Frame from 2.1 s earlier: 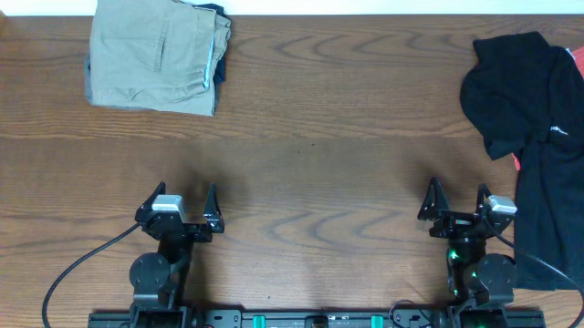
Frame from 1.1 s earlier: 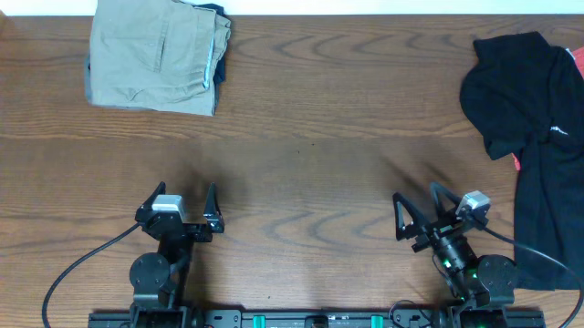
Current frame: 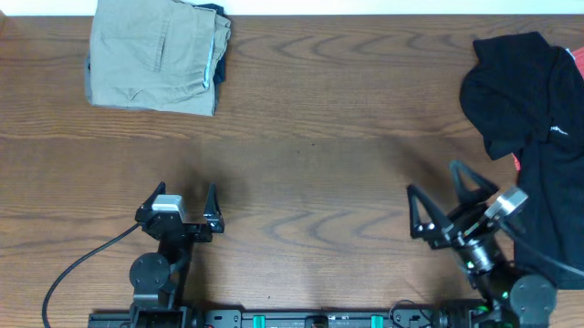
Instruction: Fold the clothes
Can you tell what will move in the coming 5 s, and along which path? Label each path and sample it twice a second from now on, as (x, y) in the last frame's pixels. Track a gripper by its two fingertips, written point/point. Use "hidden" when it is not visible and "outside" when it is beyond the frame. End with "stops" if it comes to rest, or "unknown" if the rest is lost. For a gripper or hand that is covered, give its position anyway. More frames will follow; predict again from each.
black t-shirt: (543, 150) (543, 150) (543, 150) (543, 150) (543, 150) (543, 150) (543, 150) (543, 150) (544, 149) (534, 151) (466, 171)
robot's right gripper: (412, 185)/(450, 160) (435, 106)/(487, 107) (485, 113)/(534, 128) (485, 139)/(525, 157) (487, 141)/(519, 160) (490, 137)/(517, 153) (490, 135)/(517, 151) (488, 145)/(506, 156) (497, 147)/(497, 147) (481, 83)/(481, 83) (330, 76)/(330, 76)

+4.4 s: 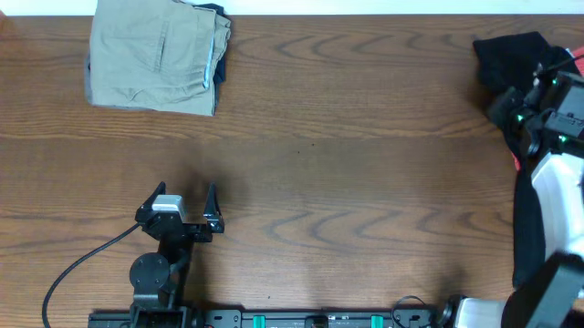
black t-shirt: (546, 147) (488, 170) (379, 171) (370, 171) (370, 171) (370, 171) (370, 171) (370, 170) (371, 168) (375, 164) (376, 162)
robot's right gripper: (496, 96)/(496, 96) (363, 66)/(363, 66) (246, 145)/(249, 144) (276, 142)/(318, 136) (339, 135)/(379, 130) (345, 149)/(372, 140) (346, 150)/(366, 142) (361, 133)/(361, 133) (385, 61)/(385, 61) (417, 0)/(453, 8) (407, 62)/(452, 65)

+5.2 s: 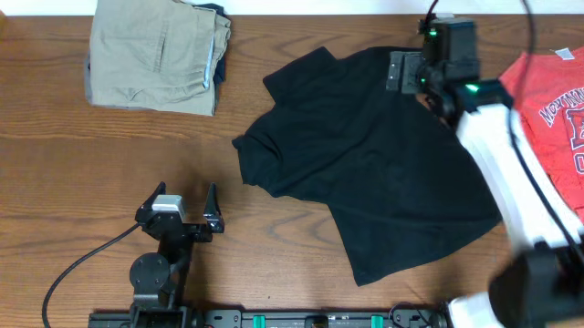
black t-shirt: (376, 162) (376, 162) (376, 162) (376, 162) (376, 162) (376, 162) (376, 162) (376, 162) (376, 156) (375, 150) (374, 149)
robot's left gripper: (164, 184)/(212, 184) (164, 184)/(212, 184) (164, 184)/(212, 184) (164, 184)/(212, 184) (164, 184)/(212, 184) (164, 184)/(212, 184) (164, 184)/(212, 184) (164, 184)/(212, 184) (164, 184)/(212, 184) (171, 184)/(215, 184) (199, 185)/(231, 187)
robot's right gripper: (391, 62)/(438, 62) (373, 138)/(417, 138) (342, 197)/(387, 185) (346, 244)/(370, 237) (354, 277)/(378, 272) (344, 281)/(371, 276) (347, 281)/(367, 279) (358, 281)/(358, 281) (369, 248)/(369, 248) (366, 221)/(366, 221) (364, 219)/(364, 219)

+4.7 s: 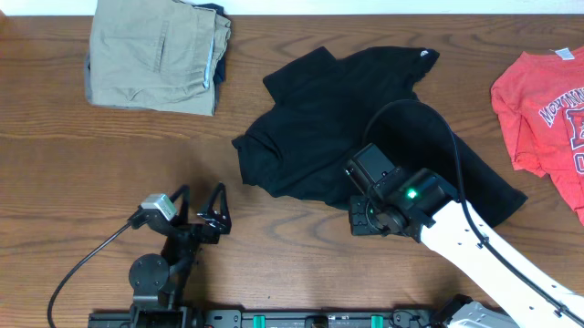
black t-shirt: (374, 149) (374, 149) (374, 149) (374, 149) (374, 149) (365, 152) (322, 169) (278, 187) (310, 180) (346, 101) (373, 49)
robot's left gripper: (184, 186)/(219, 183) (193, 175)/(231, 178) (211, 169)/(249, 161) (225, 185)/(257, 167) (246, 168)/(273, 157) (256, 169)/(257, 169) (229, 146)/(230, 146) (160, 166)/(161, 166) (191, 117)/(192, 117) outside (222, 19)/(223, 18)
robot's right gripper: (365, 221)/(365, 221) (364, 219)/(364, 219) (363, 219)/(363, 219) (363, 219)/(363, 219) (363, 220)/(363, 220) (363, 219)/(363, 219) (375, 185)/(375, 185) (436, 148)/(436, 148) (512, 108)/(512, 108) (480, 1)/(480, 1) (547, 37)/(547, 37)

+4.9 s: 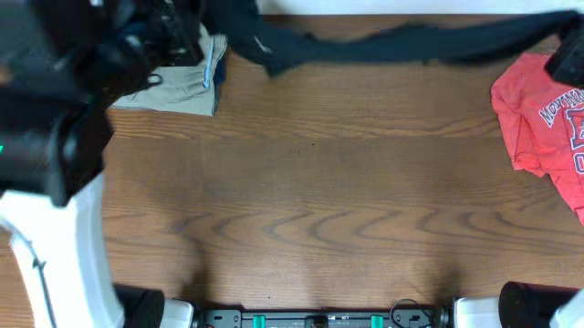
black t-shirt: (374, 38) (369, 90) (358, 141) (362, 88) (409, 26) (381, 56) (347, 101) (336, 134) (322, 163) (310, 182) (310, 182)
robot's left gripper: outside (236, 94)/(237, 93) (198, 109)/(199, 109) outside outside (240, 99)/(241, 99) (217, 90)/(218, 89) (210, 154)/(211, 153) (193, 215)/(203, 213) (184, 201)/(222, 192) (218, 172)/(219, 171)
robot's right gripper: (568, 25)/(568, 25) (507, 81)/(507, 81) (536, 96)/(536, 96) outside outside (515, 78)/(515, 78) (525, 102)/(525, 102) (492, 166)/(492, 166) (448, 213)/(476, 229) (445, 190)/(485, 210) (458, 187)/(458, 187)

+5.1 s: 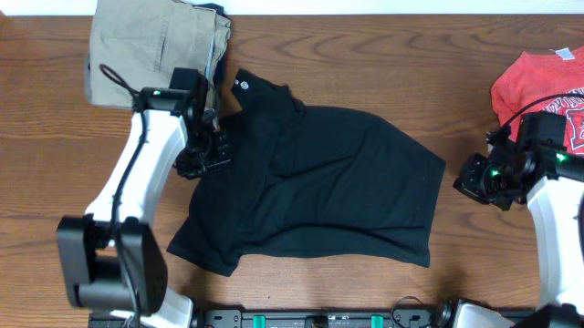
black t-shirt: (310, 182) (310, 182) (310, 182) (308, 182) (281, 190) (281, 190) (292, 189) (307, 188) (322, 187) stops
robot's left gripper: (220, 172)/(221, 171) (227, 174)/(228, 173) (215, 176)/(216, 176) (201, 180)/(202, 180) (161, 198)/(162, 197) (145, 197)/(180, 175) (148, 196)/(183, 174) (151, 200)/(189, 176) (205, 176)/(235, 165) (268, 138)/(272, 137) (269, 123)/(270, 123)
robot's right gripper: (456, 184)/(456, 184) (429, 180)/(429, 180) (408, 184)/(408, 184) (406, 184)/(406, 184) (410, 175)/(410, 175) (402, 174)/(402, 174) (417, 170)/(417, 170) (467, 157)/(467, 157) (507, 89)/(507, 89) (417, 140)/(417, 140) (399, 168)/(399, 168)

